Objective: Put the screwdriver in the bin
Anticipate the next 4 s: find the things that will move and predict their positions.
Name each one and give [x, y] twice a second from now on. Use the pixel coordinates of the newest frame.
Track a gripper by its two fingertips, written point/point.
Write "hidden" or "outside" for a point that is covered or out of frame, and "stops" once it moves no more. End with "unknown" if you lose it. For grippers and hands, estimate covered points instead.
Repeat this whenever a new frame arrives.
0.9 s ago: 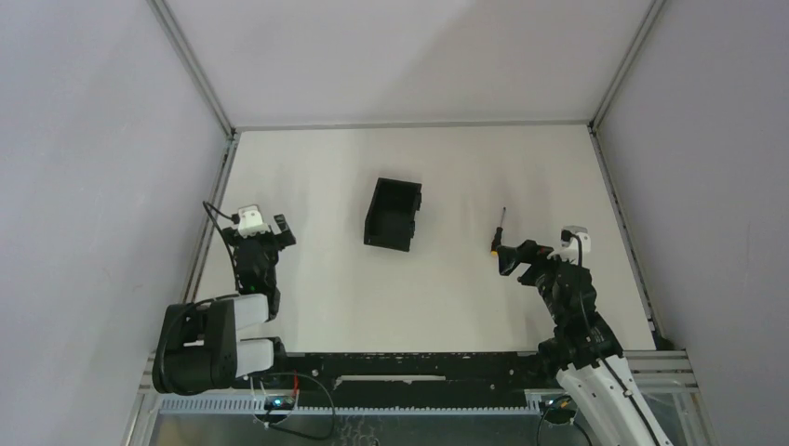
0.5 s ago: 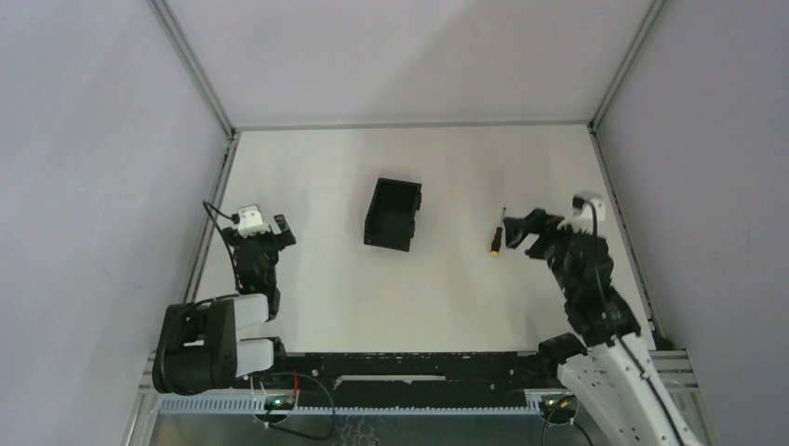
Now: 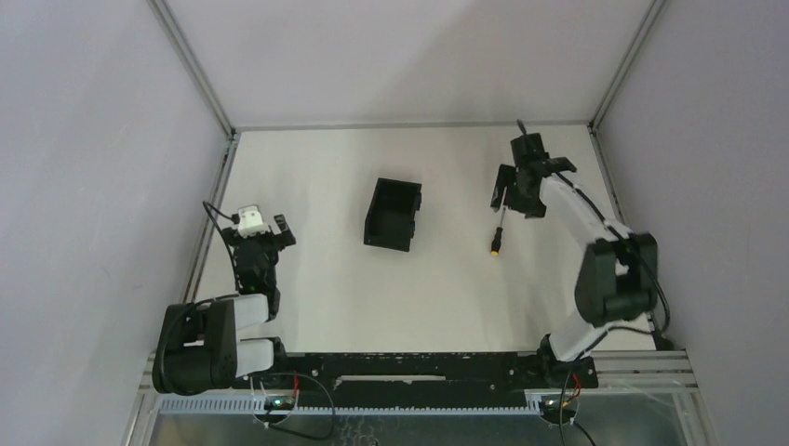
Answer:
black and orange screwdriver: [498, 233] [497, 232] [508, 204] [441, 195] [398, 202] [393, 212] [394, 221] stops
right gripper: [494, 208]/[529, 217] [492, 236]/[501, 238] [502, 208]/[511, 209] [437, 199]/[446, 199] [395, 204]/[404, 204] [384, 205]/[404, 206] [384, 199]/[420, 203] [438, 219]/[461, 219] [486, 260]/[507, 265]

